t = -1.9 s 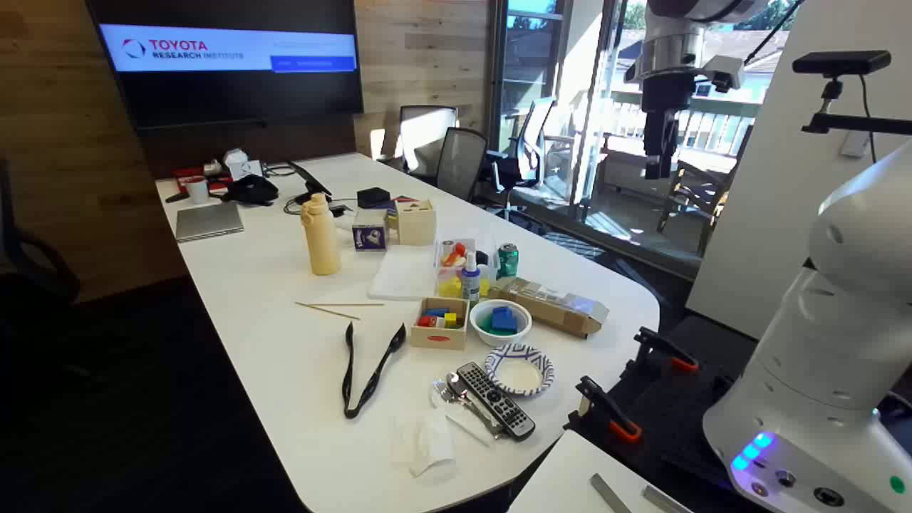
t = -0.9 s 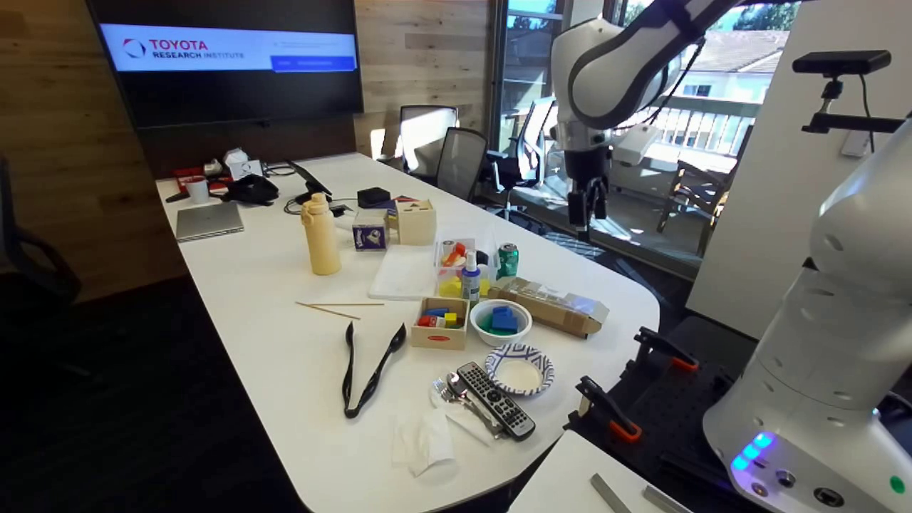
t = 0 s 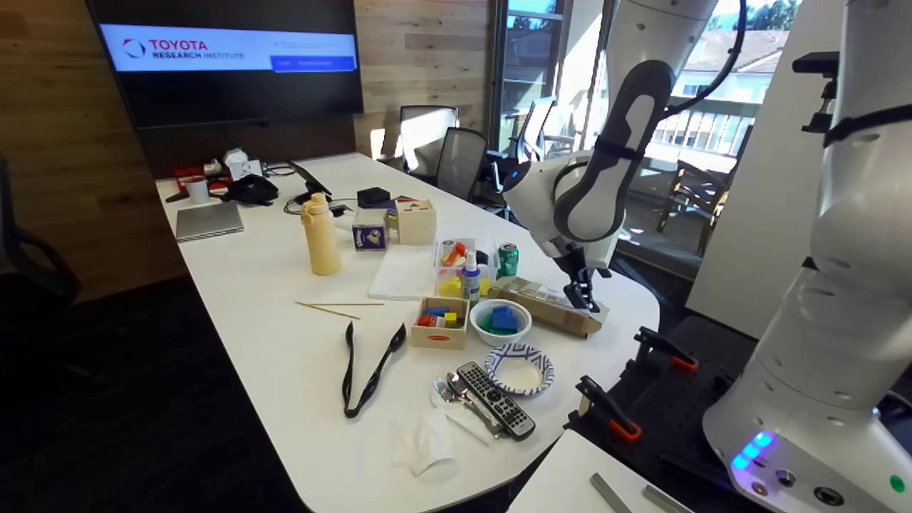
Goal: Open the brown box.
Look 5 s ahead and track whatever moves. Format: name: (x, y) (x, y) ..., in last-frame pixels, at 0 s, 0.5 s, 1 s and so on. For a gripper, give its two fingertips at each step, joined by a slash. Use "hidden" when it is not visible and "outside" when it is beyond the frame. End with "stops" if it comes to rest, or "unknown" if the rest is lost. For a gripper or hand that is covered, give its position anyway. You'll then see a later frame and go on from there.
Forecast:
gripper: (605, 278)/(595, 310) (588, 292)/(578, 322) (589, 294)/(579, 323) (586, 299)/(574, 329) (577, 303)/(564, 332) (569, 302)/(555, 330) (569, 302)/(554, 330) (568, 307)/(557, 329) (567, 310)/(561, 322) (567, 310)/(562, 319) (570, 306)/(566, 313)

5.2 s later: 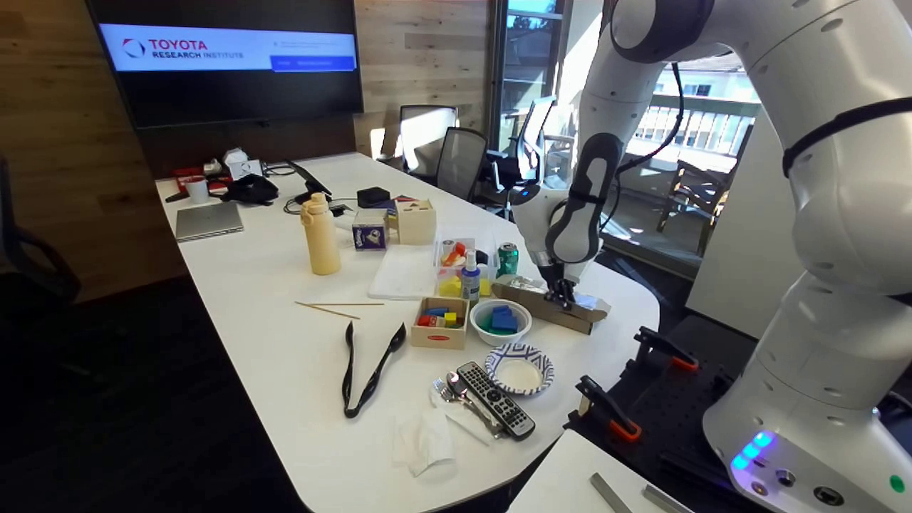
gripper: (570, 304)/(567, 310) (572, 295)/(570, 298) (574, 288)/(572, 290) (581, 274)/(575, 279) (592, 258)/(574, 273) (585, 265)/(567, 288) (571, 286)/(556, 312) (568, 286)/(554, 313) (565, 284)/(549, 310) (565, 273)/(547, 297) (573, 265)/(553, 288)

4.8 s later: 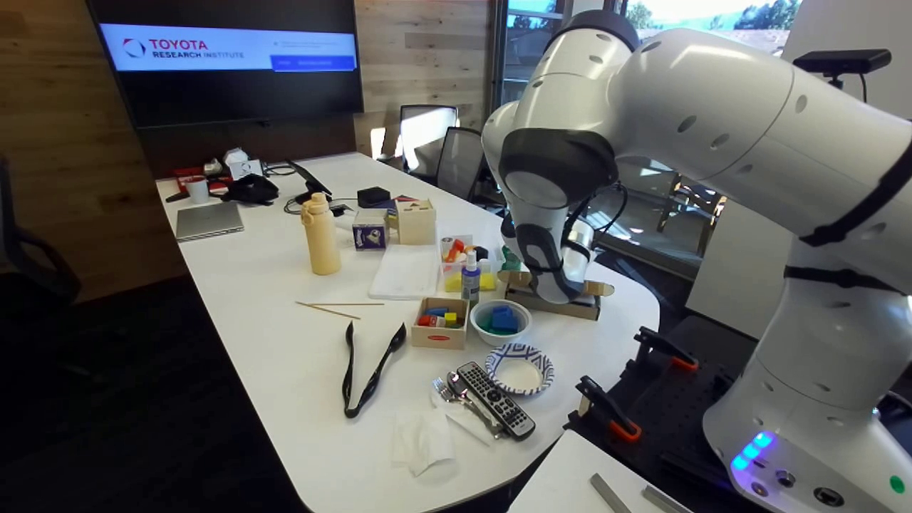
gripper: (569, 267)/(550, 291) (579, 260)/(557, 282) (581, 248)/(558, 268) (579, 243)/(555, 262) (576, 233)/(552, 251) (577, 229)/(553, 246) (573, 240)/(551, 256) (571, 245)/(549, 262) (568, 254)/(547, 272) (567, 260)/(547, 278) (569, 266)/(551, 284)

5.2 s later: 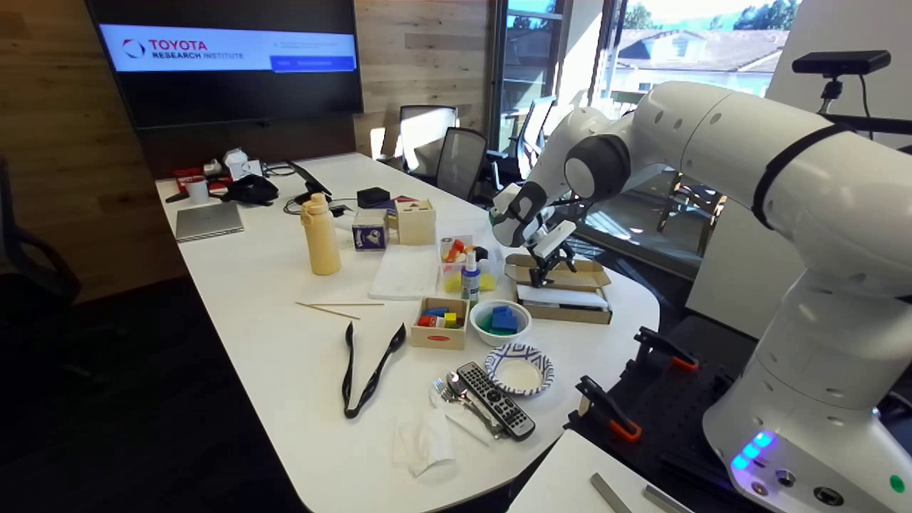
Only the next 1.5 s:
gripper: (573, 272)/(555, 290) (579, 277)/(560, 296) (578, 276)/(559, 295) (564, 251)/(546, 271)

